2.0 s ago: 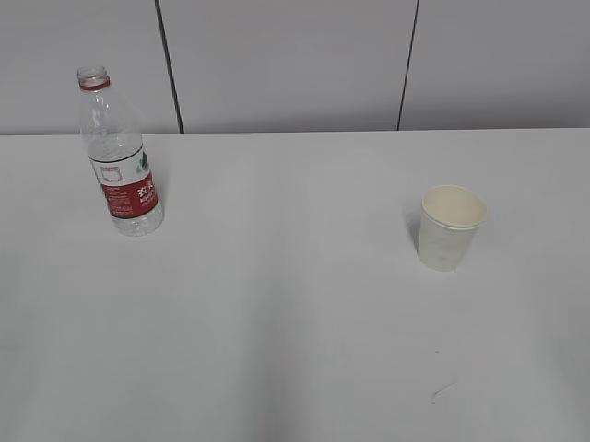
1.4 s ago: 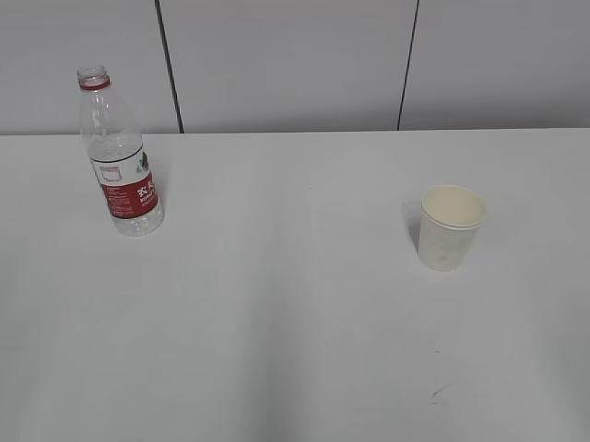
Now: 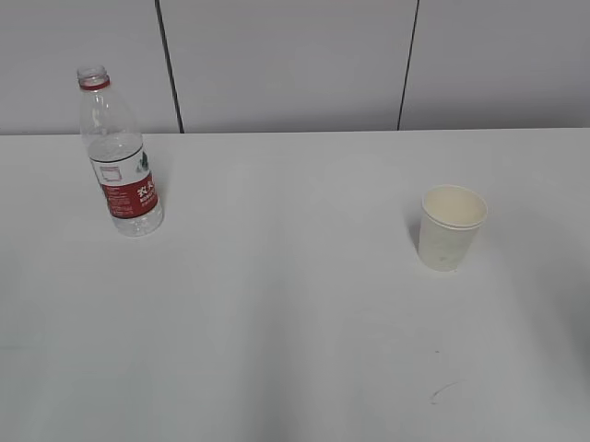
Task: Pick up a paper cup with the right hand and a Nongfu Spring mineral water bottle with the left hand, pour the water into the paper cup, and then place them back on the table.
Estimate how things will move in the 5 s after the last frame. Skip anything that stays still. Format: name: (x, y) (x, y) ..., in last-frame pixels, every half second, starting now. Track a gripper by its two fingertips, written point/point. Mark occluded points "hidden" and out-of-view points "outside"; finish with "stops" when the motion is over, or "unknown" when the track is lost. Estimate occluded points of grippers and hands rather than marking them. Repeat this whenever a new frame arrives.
robot's right gripper: outside outside outside (522, 241)/(584, 224) (476, 274)/(528, 260) (456, 268)/(504, 253) (442, 253)/(487, 239) (427, 250)/(469, 238) (422, 241)/(462, 229) (422, 238)/(458, 226) (424, 237)/(453, 226)

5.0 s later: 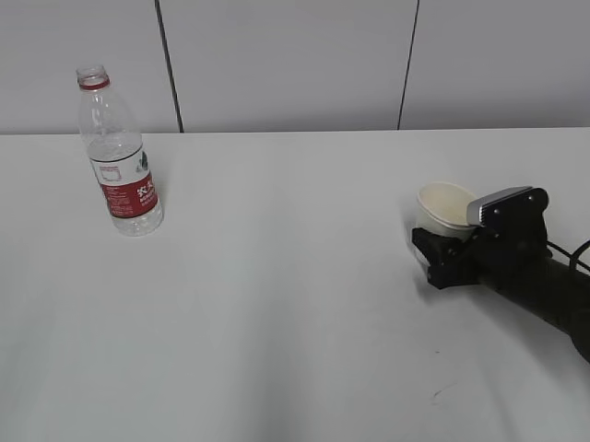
clear water bottle with red label: (120, 159) (120, 159) (120, 159) (120, 159) (120, 159) (119, 159) (119, 158) (117, 157) (119, 157) (127, 157) (148, 129)
white paper cup: (445, 223) (425, 204) (378, 185) (344, 177) (333, 173) (328, 173) (326, 176) (325, 178) (325, 180) (320, 188) (291, 199)
robot's left gripper: outside outside outside outside (52, 179)/(106, 181) (92, 174)/(141, 172) (104, 173)/(148, 169) (117, 167)/(157, 167) (123, 170)/(154, 170) (136, 169)/(163, 172) (156, 137)/(179, 148)
robot's right gripper: (422, 237)/(451, 226) (402, 216)/(429, 202) (344, 197)/(368, 179) (315, 188)/(340, 172) (308, 182)/(332, 167) (306, 186)/(330, 170) (304, 191)/(328, 174) (304, 192)/(328, 175) (304, 193)/(328, 176) (299, 203)/(321, 184) (272, 216)/(294, 195)

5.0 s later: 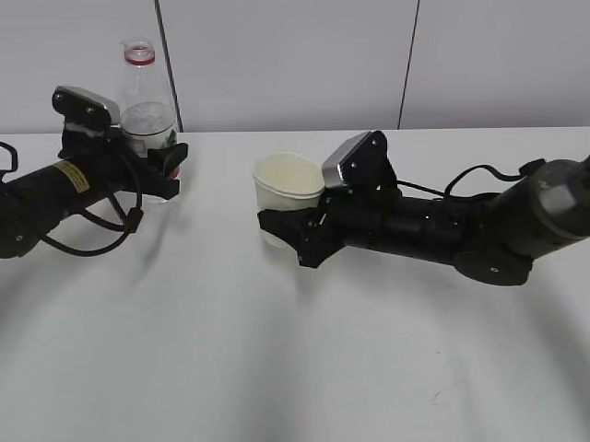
clear water bottle with red label: (150, 127) (170, 102) (176, 112) (181, 122) (186, 127) stops
white paper cup: (289, 200) (262, 192) (255, 191) (249, 190) (246, 187) (247, 186) (247, 195) stops
robot's left gripper: (159, 135)/(182, 146) (180, 109)/(201, 126) (186, 118)/(204, 140) (186, 120)/(201, 145) (185, 118)/(200, 145) (188, 116)/(200, 144) (185, 113)/(197, 141) (186, 110)/(197, 139) (185, 109)/(196, 139) (184, 108)/(194, 137) (182, 101)/(193, 131)
robot's right gripper: (268, 215)/(289, 195) (243, 209)/(265, 187) (235, 196)/(254, 172) (232, 207)/(250, 183) (233, 199)/(252, 177) (233, 200)/(252, 178) (235, 214)/(253, 191) stops

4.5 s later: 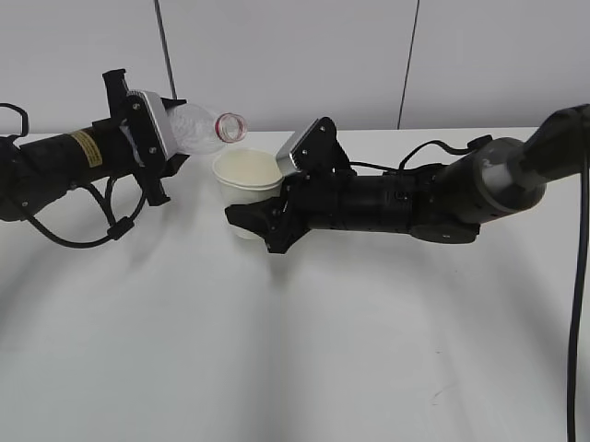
clear water bottle with red label: (188, 129) (188, 126) (187, 123) (187, 120) (188, 121) (189, 121) (189, 120) (189, 117) (189, 114) stops
robot's left gripper: (185, 108)/(195, 138) (182, 101)/(193, 131) (182, 101)/(192, 131) (182, 97)/(192, 127) (183, 97)/(192, 127) (184, 94)/(193, 124) (185, 93)/(193, 123) (185, 87)/(193, 117) (185, 82)/(193, 112) (186, 81)/(192, 111) (185, 78)/(191, 107)
robot's right gripper: (236, 211)/(255, 188) (236, 212)/(255, 189) (236, 213)/(255, 190) (236, 213)/(255, 190) (237, 211)/(256, 189) (241, 213)/(261, 192) (243, 214)/(263, 193) (245, 216)/(265, 194) (245, 221)/(264, 199) stops

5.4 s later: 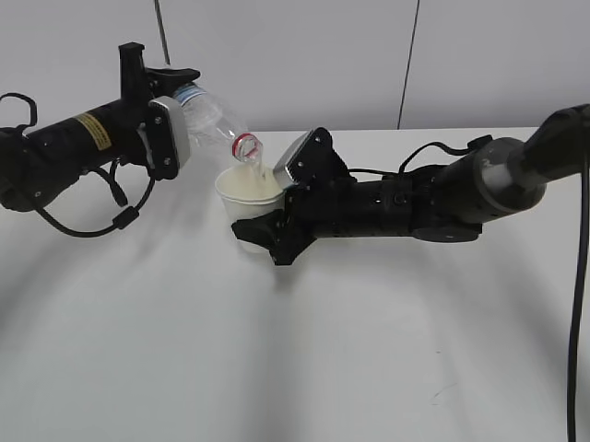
clear water bottle with red label: (199, 114) (198, 113) (198, 115) (199, 115) (199, 116) (199, 116) (199, 116) (197, 111) (188, 98) (174, 96) (159, 95)
white paper cup: (251, 209) (251, 209) (251, 209) (251, 209) (251, 209) (251, 209) (251, 209) (254, 201) (260, 194) (311, 173) (361, 152)
robot's left gripper: (196, 79)/(201, 108) (195, 78)/(201, 108) (195, 79)/(200, 109) (195, 80)/(200, 109) (195, 80)/(200, 109) (195, 80)/(200, 109) (195, 80)/(200, 109) (193, 74)/(199, 104) (183, 79)/(198, 107) (163, 102)/(186, 115) (163, 111)/(187, 117)
robot's right gripper: (242, 226)/(259, 203) (242, 226)/(259, 203) (242, 226)/(259, 203) (242, 226)/(259, 203) (242, 226)/(259, 203) (242, 226)/(259, 203) (242, 227)/(259, 203) (243, 217)/(262, 195) (246, 209)/(266, 188) (272, 186)/(294, 170) (347, 162)/(369, 150)

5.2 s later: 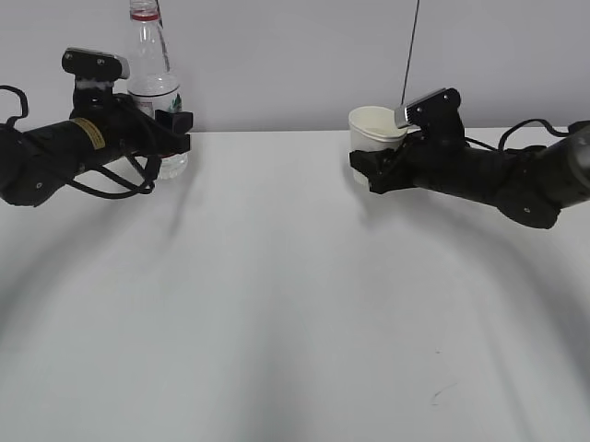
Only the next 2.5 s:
white paper cup: (377, 146) (374, 155) (371, 164) (369, 169) stops
robot's right gripper: (359, 159)/(382, 148) (356, 172)/(378, 159) (354, 181)/(375, 168) stops

